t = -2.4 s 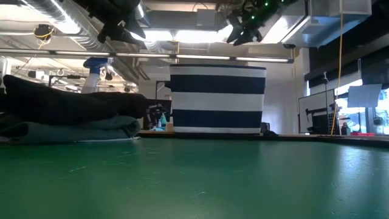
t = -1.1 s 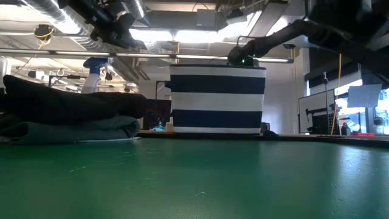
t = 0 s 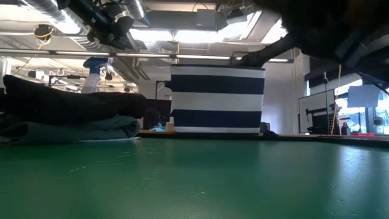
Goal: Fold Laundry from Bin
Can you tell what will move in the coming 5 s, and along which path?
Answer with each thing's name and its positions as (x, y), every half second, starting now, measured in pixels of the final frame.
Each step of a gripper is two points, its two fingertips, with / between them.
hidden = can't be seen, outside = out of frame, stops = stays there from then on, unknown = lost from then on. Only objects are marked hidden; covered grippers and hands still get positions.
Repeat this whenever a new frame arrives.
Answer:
dark blue denim jeans: hidden hidden (217, 65) (225, 33) (249, 6) (316, 3) (284, 35) (250, 66) (213, 89) (190, 94) (190, 93)
robot's left gripper: (126, 48)/(132, 48) (126, 48)/(132, 47) (126, 48)/(132, 47) (126, 48)/(132, 47) (126, 48)/(132, 47) (131, 40)/(138, 38) (151, 1)/outside (146, 8)/outside (140, 18)/(141, 9) (151, 13)/(152, 4) (165, 31)/(168, 21)
robot's right gripper: (227, 115)/(228, 115) (215, 67)/(216, 67) (220, 16)/(220, 17) outside outside outside outside outside outside/(184, 5) (255, 10)/(259, 25) (308, 79)/(314, 85)

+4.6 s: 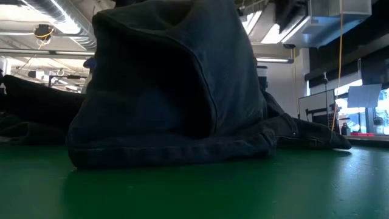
dark blue denim jeans: (190, 93) (190, 93) (188, 91) (185, 88) (183, 95) (182, 97) (181, 97) (183, 100) (189, 104) (191, 106) (193, 108)
robot's left gripper: (155, 14)/(157, 4) (166, 35)/(170, 25) (166, 39)/(170, 32) (170, 34)/(174, 27) (208, 45)/(213, 34) (227, 48)/(230, 30) (215, 67)/(218, 64) (128, 26)/(128, 26) (67, 41)/(67, 40) (173, 37)/(180, 26) (203, 86)/(209, 80)
robot's right gripper: (273, 23)/(277, 33) (314, 95)/(321, 101) (316, 137)/(327, 145) (287, 97)/(287, 99) (286, 17)/(286, 18) (300, 47)/(300, 47) (301, 60)/(301, 60) (307, 64)/(307, 64) (380, 131)/(380, 131) (373, 125)/(371, 135) (363, 104)/(378, 124)

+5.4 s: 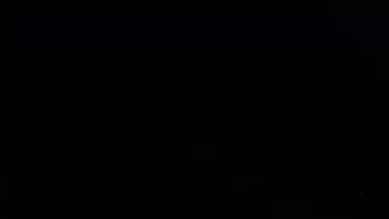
dark blue denim jeans: (194, 109) (194, 109) (194, 109) (194, 109) (197, 110) (210, 114) (216, 111) (206, 109) (192, 109) stops
robot's left gripper: (201, 126)/(206, 121) (207, 131)/(210, 128) (204, 129)/(205, 129) (203, 102)/(203, 102) (202, 94)/(202, 94) (204, 50)/(204, 50) (201, 11)/(201, 11) (215, 11)/(215, 10) (216, 20)/(217, 19) (217, 20)/(218, 13) (217, 21)/(219, 12)
robot's right gripper: (335, 96)/(350, 117) (327, 92)/(343, 114) (387, 75)/outside (373, 133)/(386, 150) (352, 143)/(358, 152) (325, 84)/(325, 85) outside (244, 15)/(244, 16) (219, 20)/(220, 21) stops

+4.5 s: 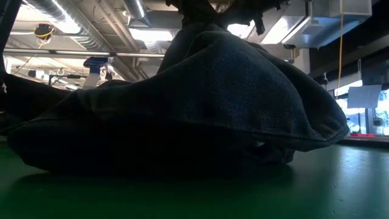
dark blue denim jeans: (190, 109) (190, 109) (190, 109) (193, 105) (197, 101) (195, 99) (191, 98) (190, 97) (187, 96) (182, 94) (188, 88)
robot's left gripper: (217, 20)/(218, 13) (217, 21)/(219, 12) (217, 21)/(217, 20) (208, 5)/(208, 4) outside outside outside outside outside outside outside
robot's right gripper: (217, 21)/(218, 22) (217, 21)/(218, 22) (215, 14)/(216, 15) (243, 3)/(247, 10) outside outside outside outside outside outside outside

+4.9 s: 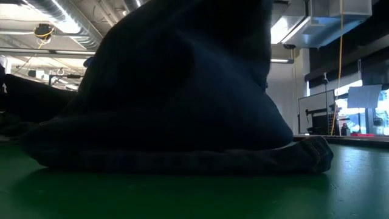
dark blue denim jeans: (182, 91) (210, 76) (185, 67) (195, 64) (204, 61) (213, 58) (196, 66) (180, 74) (166, 85) (154, 96) (166, 93)

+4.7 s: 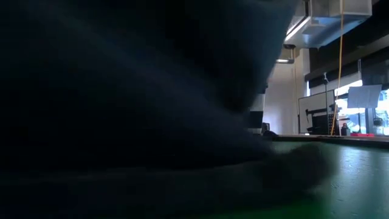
dark blue denim jeans: (149, 100) (178, 88) (207, 76) (188, 88) (168, 99) (146, 109) (180, 106) (214, 102) (236, 100) (250, 100) (255, 100)
robot's left gripper: outside outside outside outside outside outside outside (222, 46)/(222, 45) (223, 87)/(224, 85) (206, 72)/(210, 66) (156, 91)/(160, 85)
robot's right gripper: outside outside outside outside outside outside outside (277, 66)/(277, 66) (289, 105)/(289, 105) (279, 94)/(290, 98) (258, 69)/(263, 79)

